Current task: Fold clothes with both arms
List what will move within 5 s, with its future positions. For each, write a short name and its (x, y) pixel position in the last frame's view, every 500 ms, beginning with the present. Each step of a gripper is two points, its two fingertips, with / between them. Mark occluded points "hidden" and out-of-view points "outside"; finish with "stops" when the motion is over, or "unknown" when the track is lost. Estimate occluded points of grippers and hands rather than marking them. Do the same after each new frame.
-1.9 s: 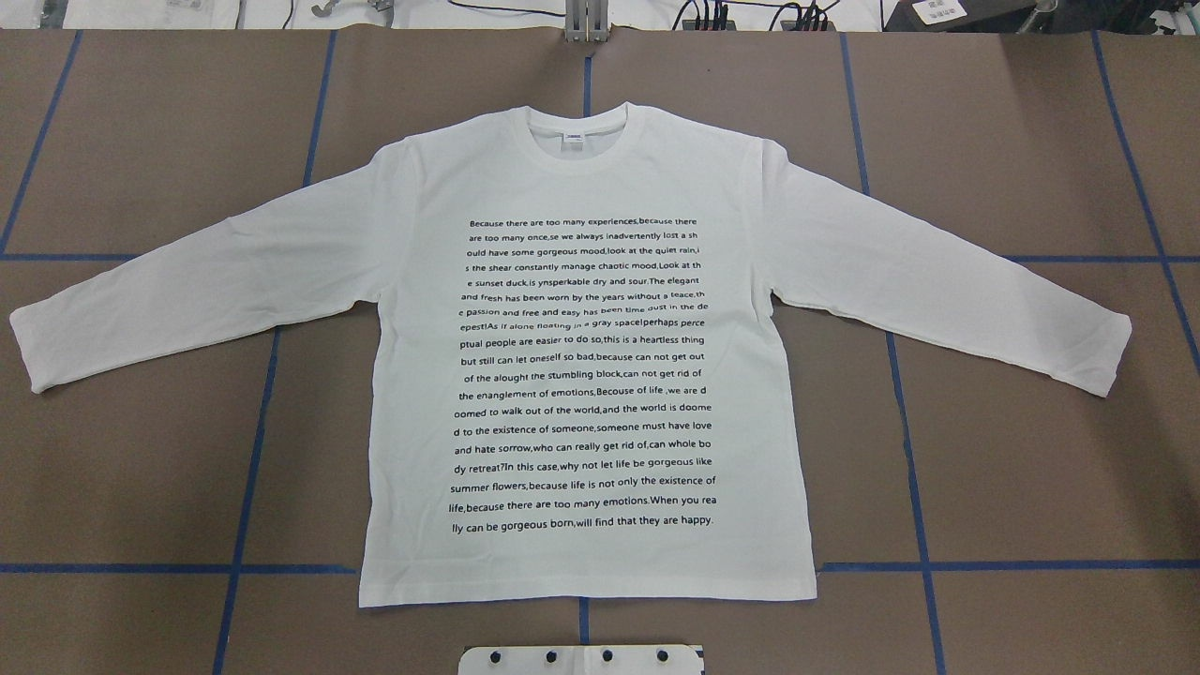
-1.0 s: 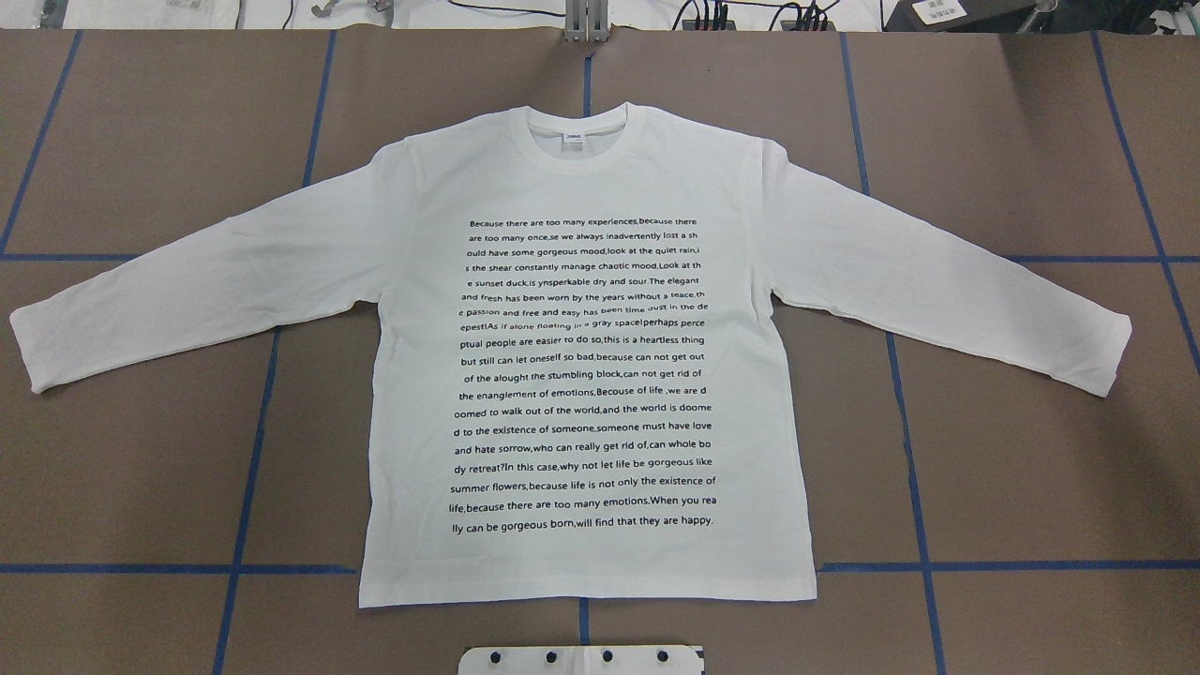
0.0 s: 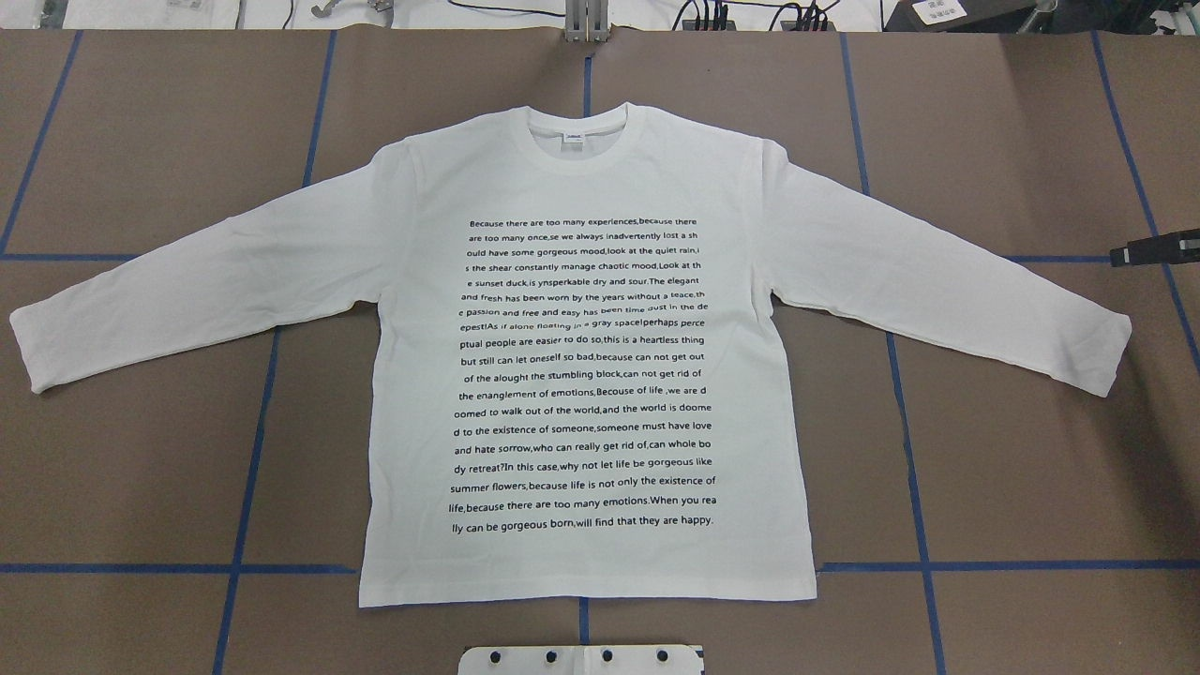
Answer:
white long-sleeved printed shirt: (579, 347) (579, 347) (579, 347) (579, 347) (579, 346) (574, 344) (564, 343) (555, 342) (549, 343) (544, 346) (540, 349)
robot's right gripper: (1112, 258)/(1167, 253) (1102, 310)/(1147, 307) (1094, 327)/(1138, 324) (1098, 324)/(1121, 323) (1103, 290)/(1104, 290) (1080, 203)/(1082, 203) (954, 100)/(957, 100) (741, 71)/(743, 72) (522, 83)/(524, 84) (428, 133)/(472, 141) (457, 121)/(532, 139)

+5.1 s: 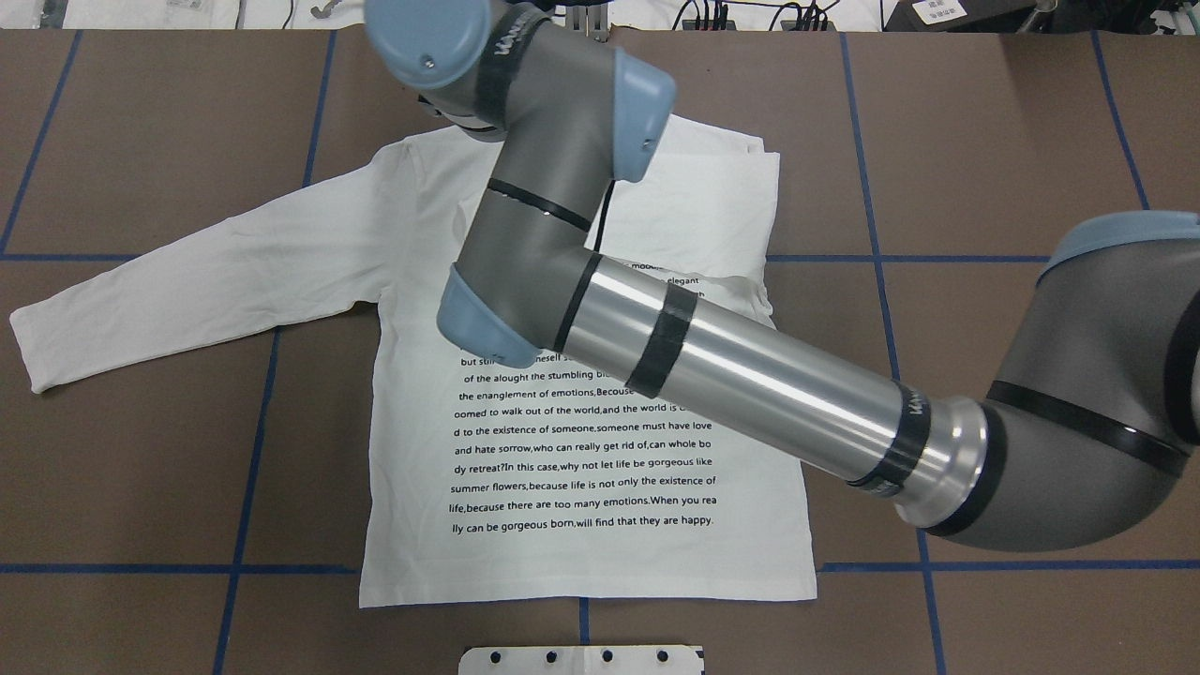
white long-sleeved printed shirt: (540, 349) (540, 349) (540, 349) (540, 349) (540, 349) (540, 349) (545, 349) (555, 350) (565, 350) (577, 353) (585, 357)
robot's left gripper: outside outside/(45, 244) (15, 308)/(69, 343) (26, 340)/(77, 377) (32, 356)/(78, 391) (37, 378)/(53, 392) (51, 363)/(51, 364) (114, 219)/(115, 220) (286, 108)/(286, 108) (517, 122)/(517, 122) (653, 202)/(654, 202)
robot's right gripper: (480, 123)/(556, 141) (700, 159)/(788, 160) (871, 190)/(953, 176) (890, 196)/(969, 182) stops

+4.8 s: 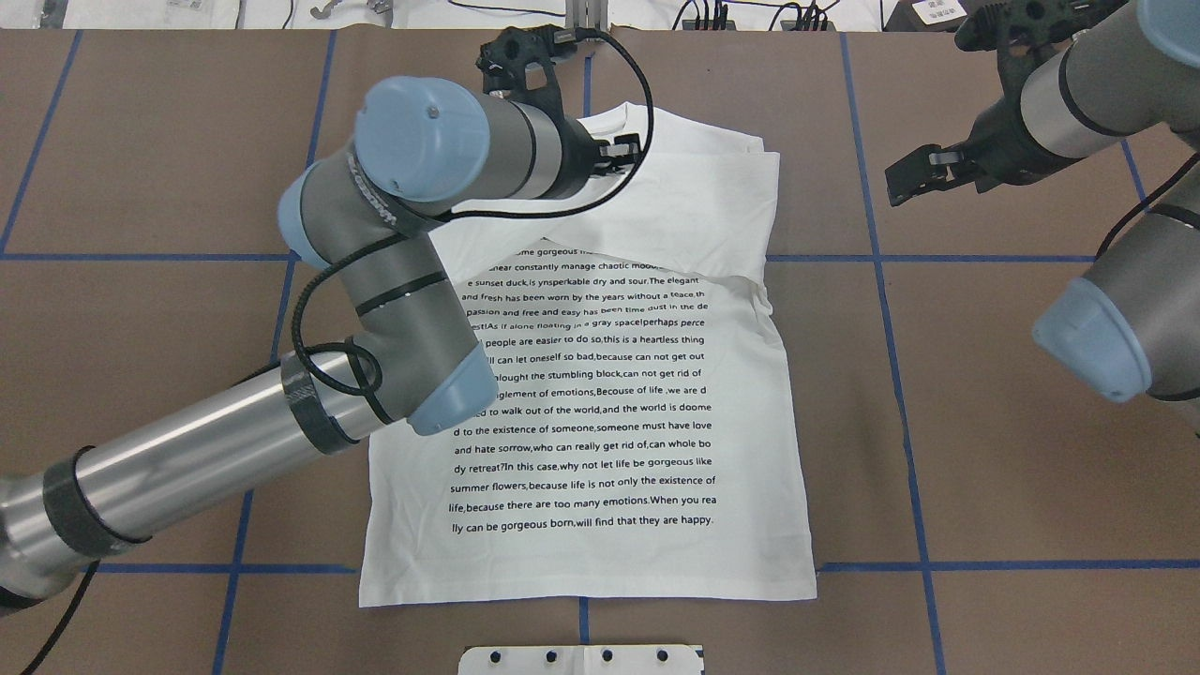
robot's left gripper: (616, 165)/(617, 165) (691, 250)/(692, 250) (666, 271)/(723, 274) (499, 278)/(569, 298) (352, 367)/(424, 387) (316, 508)/(388, 521) (333, 586)/(395, 592) (349, 598)/(390, 602) (373, 599)/(382, 600) (382, 592)/(383, 592) (392, 589)/(393, 589)
robot's right gripper: (892, 197)/(972, 185) (893, 198)/(973, 186) (878, 201)/(957, 191) (791, 257)/(871, 258) (757, 429)/(840, 434) (764, 513)/(848, 518) (765, 518)/(848, 522) (765, 517)/(848, 521) (765, 518)/(848, 522) (770, 526)/(849, 530) (780, 558)/(839, 559)

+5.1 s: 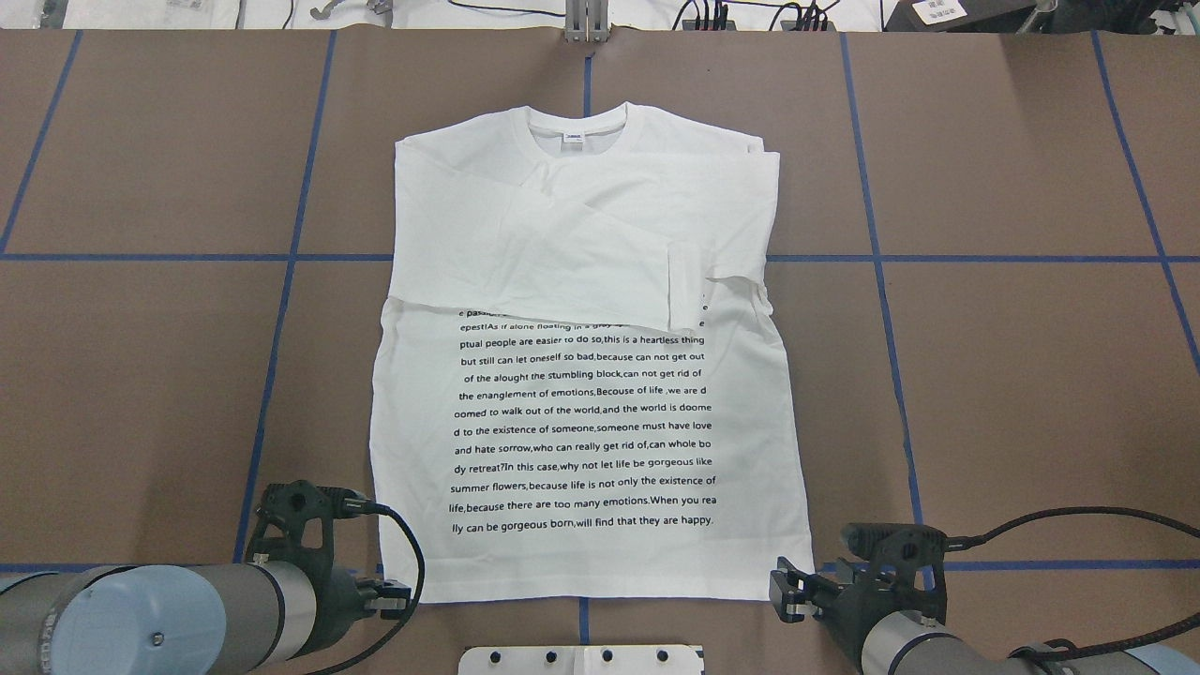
white long-sleeved printed shirt: (585, 360) (585, 360) (585, 360) (585, 360) (585, 360) (586, 377) (585, 426) (582, 380) (579, 311) (571, 300) (567, 294)
robot's left gripper: (392, 589)/(393, 589) (392, 588)/(393, 588) (392, 588)/(393, 588) (392, 588)/(393, 588) (391, 588)/(392, 588) (386, 596)/(387, 596) (303, 629)/(305, 629) (308, 457)/(309, 457) (293, 234)/(294, 234) (343, 157)/(345, 158) (362, 156)/(364, 156)
robot's right gripper: (779, 562)/(836, 563) (778, 570)/(821, 569) (781, 567)/(818, 567) (788, 568)/(818, 568) (794, 571)/(797, 570) (798, 566)/(800, 566) (871, 579)/(873, 579) (872, 457)/(875, 457) (849, 293)/(851, 294) (789, 190)/(791, 190) (760, 183)/(762, 183)

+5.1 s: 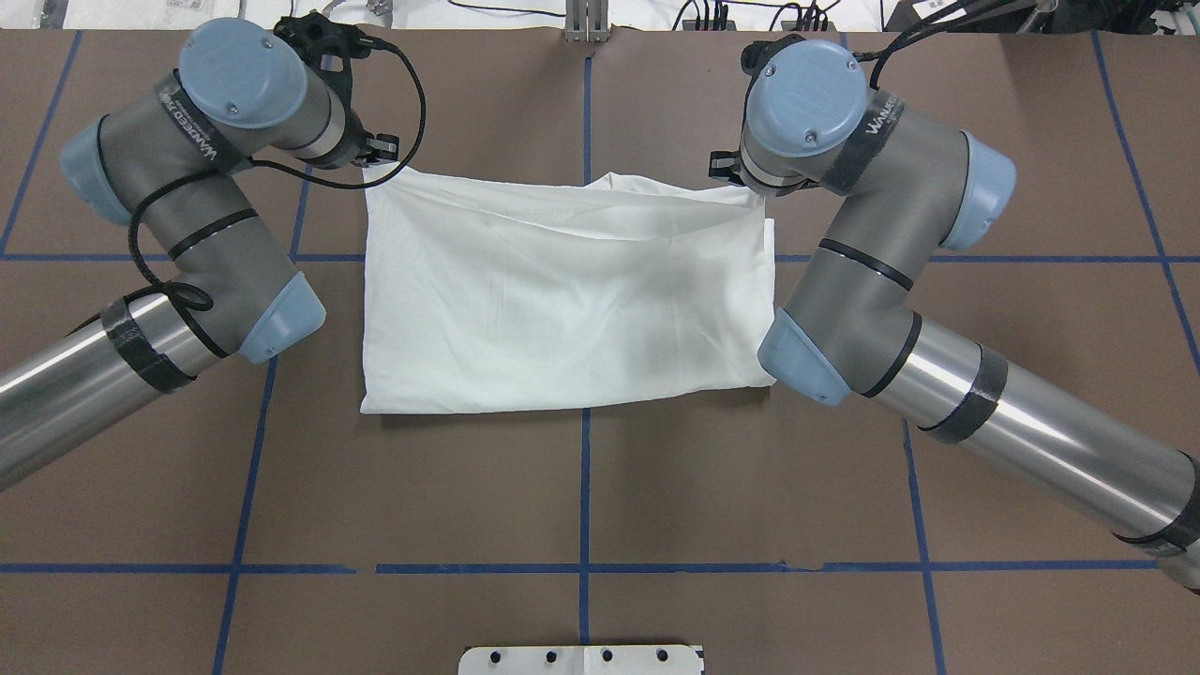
white long-sleeved printed shirt: (566, 292) (568, 298) (568, 298) (568, 298) (568, 298) (568, 298) (568, 298) (562, 290) (495, 263) (419, 234) (412, 230)
robot's left gripper: (363, 160)/(365, 160) (384, 202)/(385, 202) (385, 210)/(396, 213) (331, 236)/(388, 249) (329, 332)/(395, 343) (354, 381)/(417, 390) (369, 401)/(415, 407) (371, 380)/(374, 381) (256, 232)/(259, 233) (271, 98)/(275, 99) (251, 71)/(290, 85)
robot's right gripper: (759, 184)/(761, 184) (761, 199)/(763, 199) (740, 197)/(765, 198) (723, 196)/(790, 198) (717, 205)/(788, 207) (715, 207)/(787, 209) (712, 208)/(784, 209) (706, 208)/(778, 209) (695, 216)/(766, 217) (671, 225)/(742, 226) (618, 224)/(687, 235)

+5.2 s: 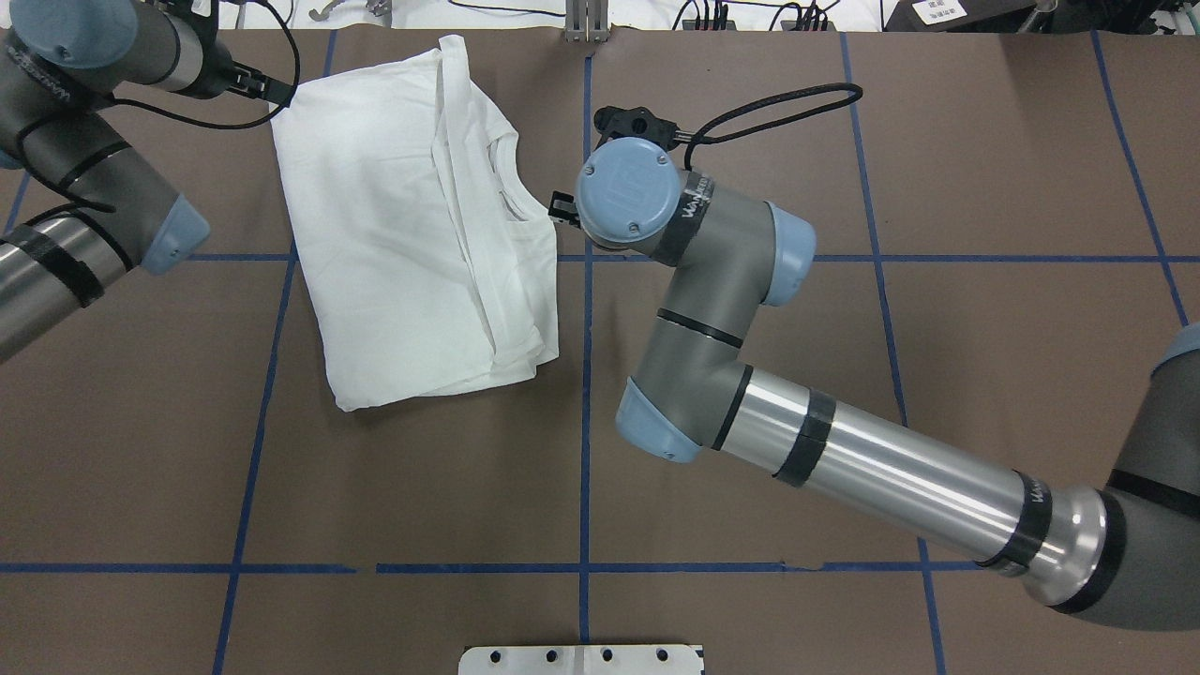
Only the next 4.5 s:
white long-sleeved printed shirt: (411, 229) (411, 229) (411, 229) (411, 229) (451, 249) (508, 277) (556, 301) (566, 308) stops
robot's left gripper: (228, 74)/(284, 96) (212, 77)/(276, 101) (208, 81)/(272, 105) (207, 81)/(271, 105) (207, 81)/(271, 105) (203, 84)/(268, 108) (202, 86)/(267, 110) (202, 90)/(266, 115) (194, 99)/(259, 123) (187, 105)/(251, 129)
robot's right gripper: (578, 220)/(640, 234) (525, 225)/(572, 238) (528, 230)/(565, 239) (536, 237)/(560, 242) (539, 236)/(540, 236) (611, 279)/(612, 279) (690, 338)/(692, 338) (616, 326)/(662, 329) (572, 332)/(639, 325) (595, 349)/(660, 334)

